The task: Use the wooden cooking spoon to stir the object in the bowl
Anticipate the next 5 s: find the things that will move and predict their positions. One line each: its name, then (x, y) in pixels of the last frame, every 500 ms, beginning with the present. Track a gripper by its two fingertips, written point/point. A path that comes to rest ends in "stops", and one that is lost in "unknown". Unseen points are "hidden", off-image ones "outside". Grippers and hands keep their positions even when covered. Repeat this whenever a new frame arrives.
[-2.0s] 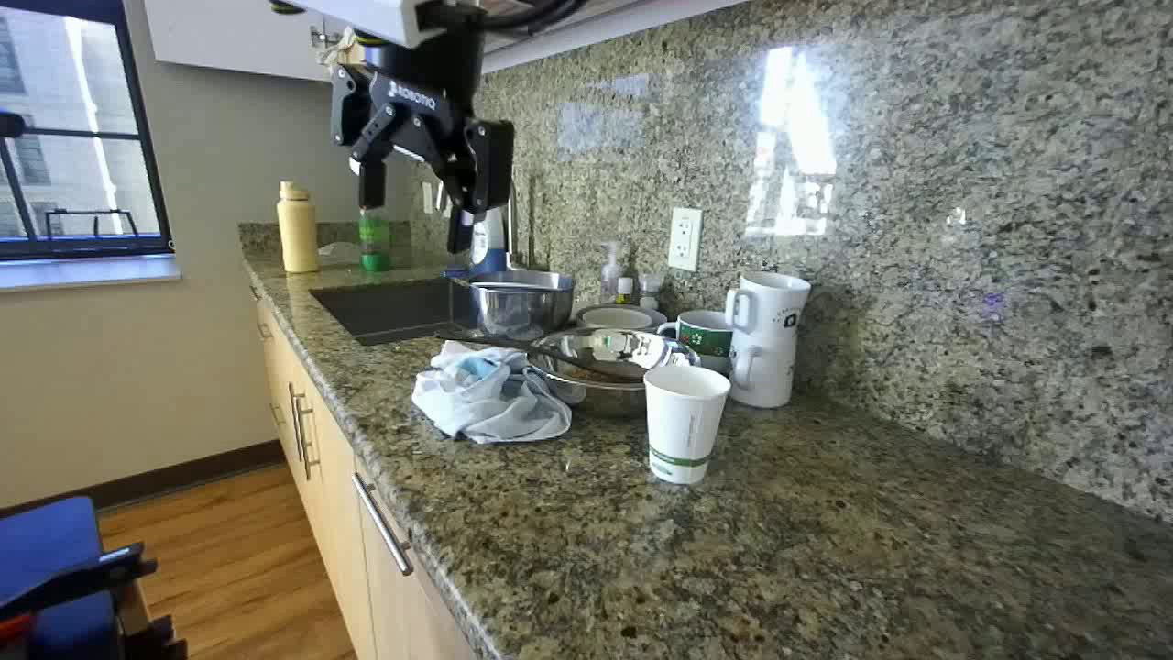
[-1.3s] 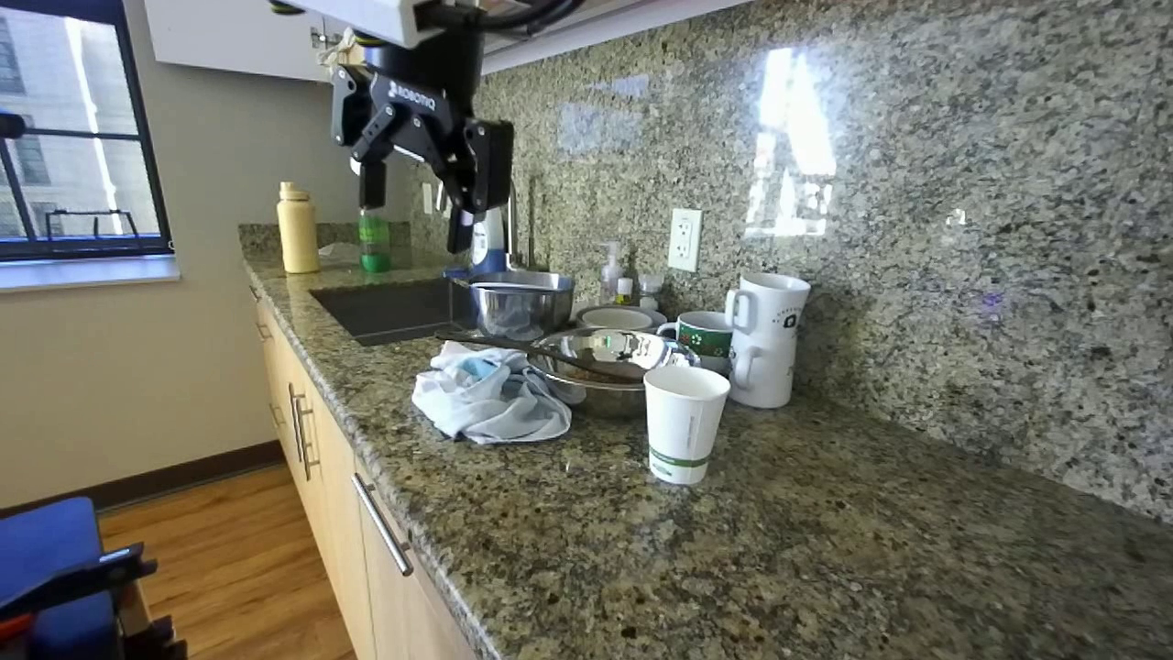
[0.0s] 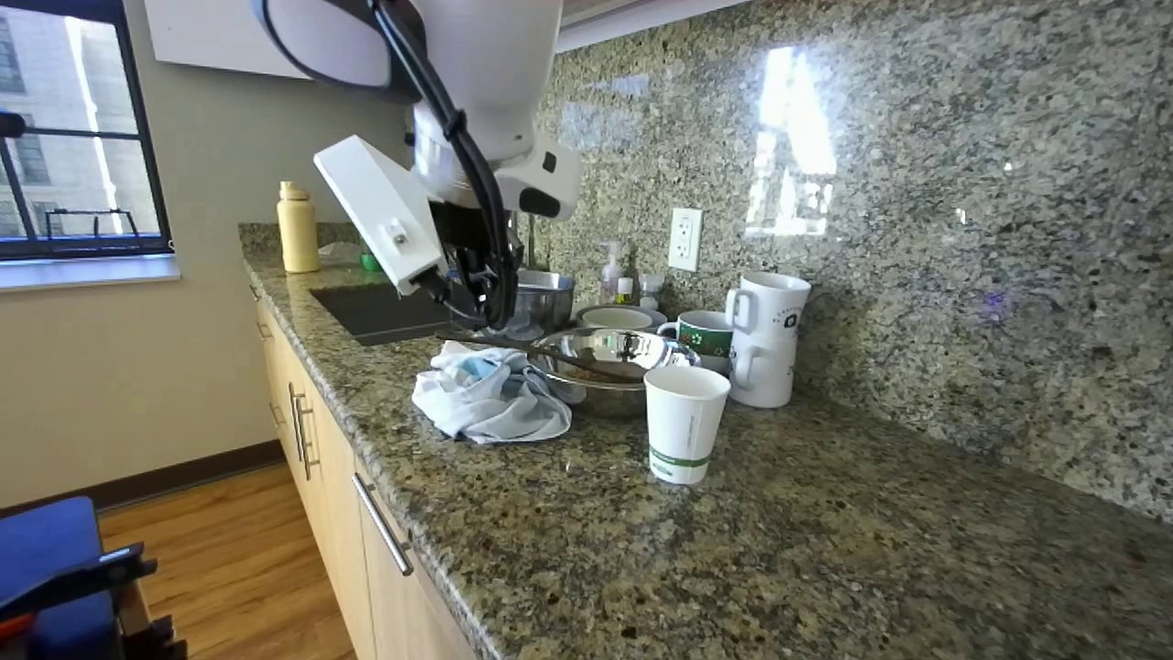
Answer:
gripper: (481, 326)/(440, 270) (490, 345)/(458, 286) (505, 363)/(479, 305) (510, 370)/(487, 313) (509, 366)/(488, 308) (502, 363)/(482, 305) (502, 360)/(482, 302) (501, 360)/(482, 302) (496, 349)/(487, 321) (499, 342)/(497, 338) (501, 341)/(500, 337)

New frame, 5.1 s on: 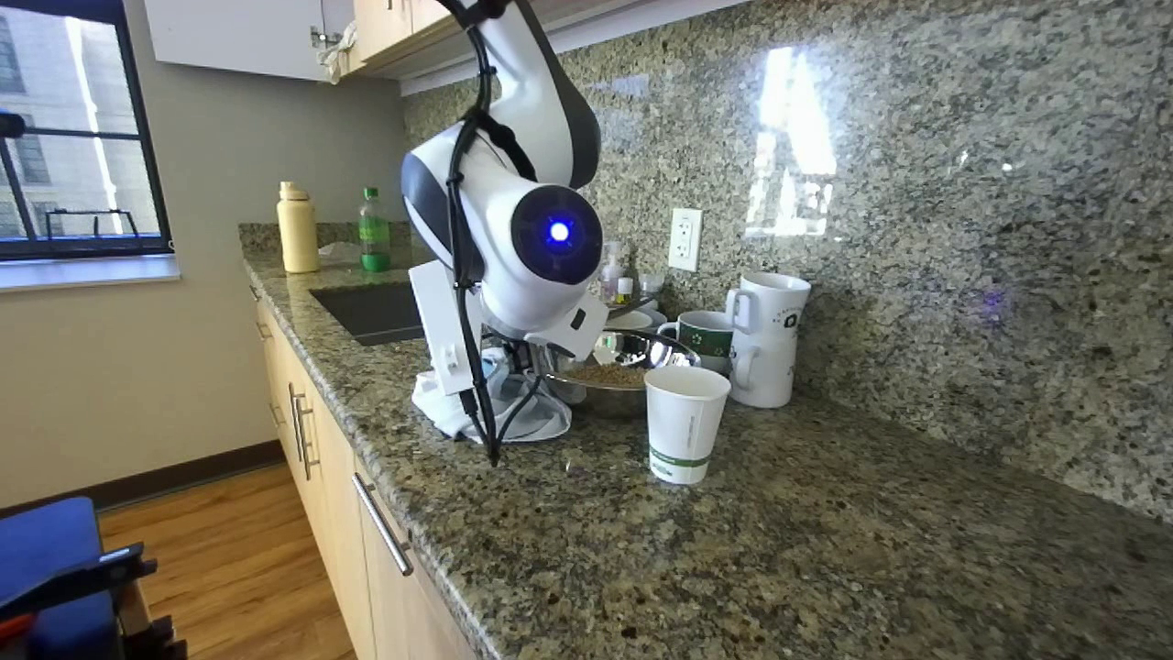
wooden cooking spoon: (544, 352) (546, 338) (546, 322) (546, 323) (545, 327) (515, 335) (484, 327) (493, 282) (480, 259) (464, 246) (458, 248)
metal bowl of grains: (612, 370) (612, 370) (612, 370) (612, 370) (612, 370) (599, 367) (581, 364) stops
gripper: (503, 339)/(502, 335) (502, 321)/(502, 317) (485, 312)/(484, 308) (492, 312)/(492, 308) (491, 315)/(491, 310) (439, 337)/(439, 333) (420, 327)/(420, 323) (445, 270)/(446, 266) (450, 194)/(451, 190) (431, 214)/(433, 210) (429, 211)/(432, 208)

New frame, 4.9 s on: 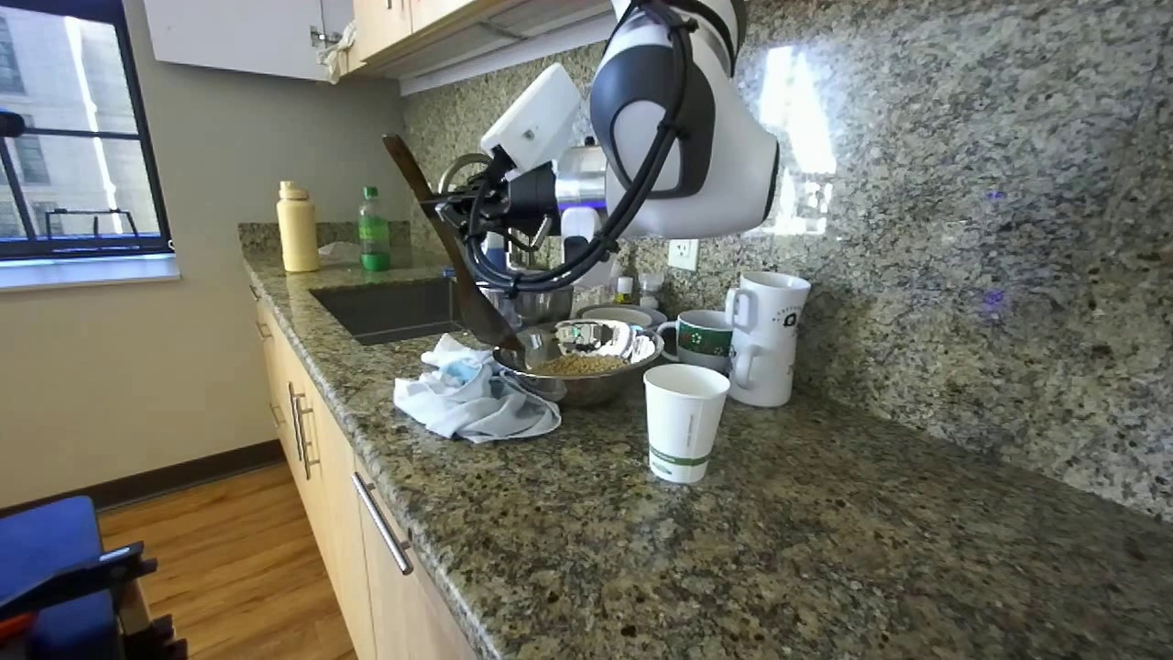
wooden cooking spoon: (456, 247) (465, 248) (474, 240) (483, 236) (489, 241) (513, 253) (531, 270) (541, 280) (553, 280) (566, 280) (542, 274)
gripper: (428, 212)/(431, 209) (440, 204)/(443, 201) (448, 195)/(451, 192) (458, 187)/(461, 184) (463, 194)/(466, 192) (487, 207)/(490, 205) (514, 234)/(517, 232) (528, 242)/(531, 240) (560, 243)/(563, 241) (563, 241)/(566, 240) (535, 230)/(538, 229)

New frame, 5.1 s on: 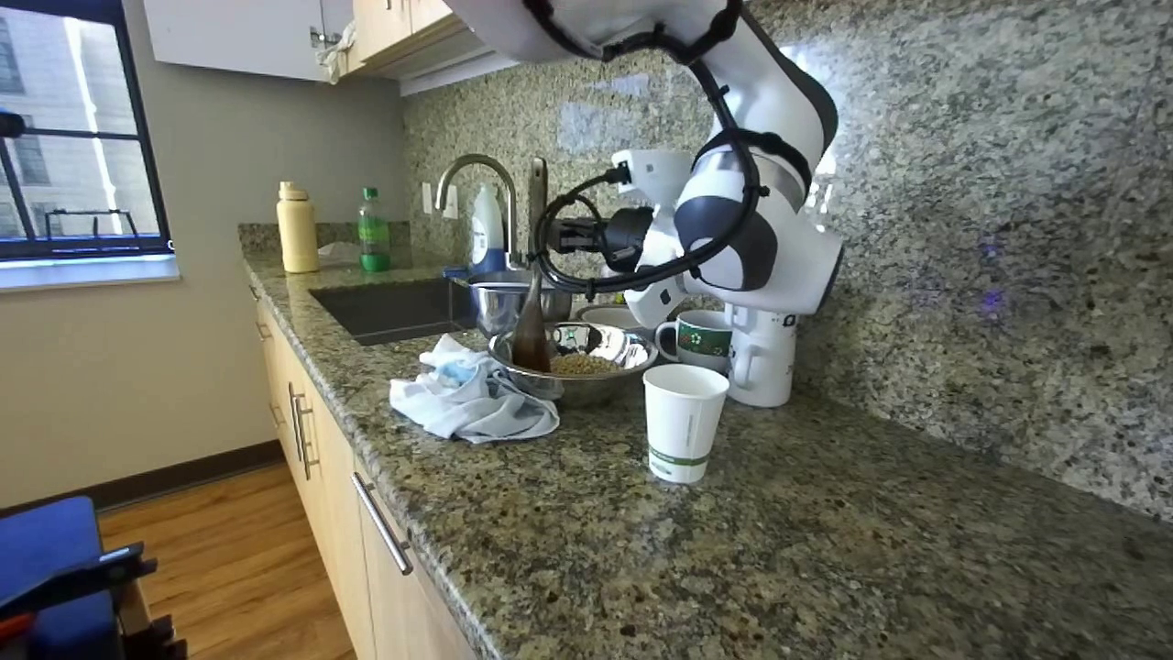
wooden cooking spoon: (533, 271) (542, 275) (564, 275) (566, 275) (544, 274) (531, 274) (556, 276) (569, 277) (573, 278) (570, 286) (558, 302)
gripper: (537, 229)/(540, 228) (551, 231)/(553, 231) (565, 233)/(568, 233) (563, 234)/(566, 233) (538, 228)/(541, 228) (533, 229)/(535, 229) (555, 234)/(558, 234) (561, 235)/(564, 235) (563, 234)/(566, 234) (557, 238)/(560, 237) (534, 245)/(537, 244)

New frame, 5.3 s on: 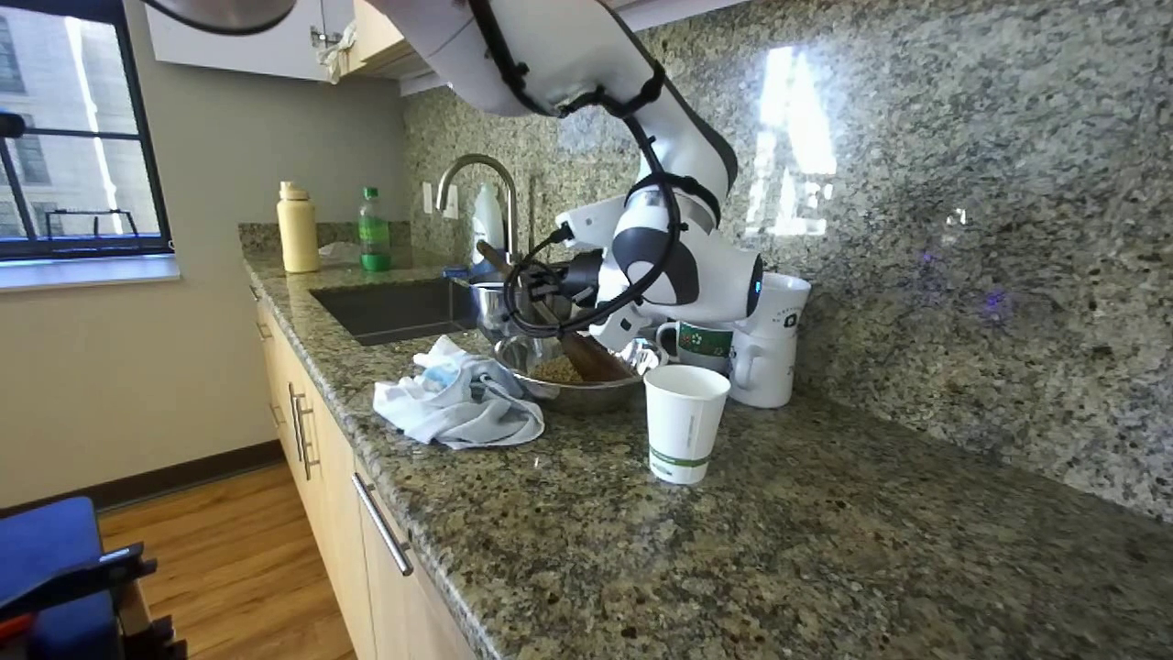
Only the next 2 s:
wooden cooking spoon: (550, 313) (540, 336) (533, 345) stops
gripper: (514, 280)/(517, 279) (498, 306)/(508, 302) (492, 315)/(525, 303) (493, 295)/(533, 283) (503, 274)/(543, 275)

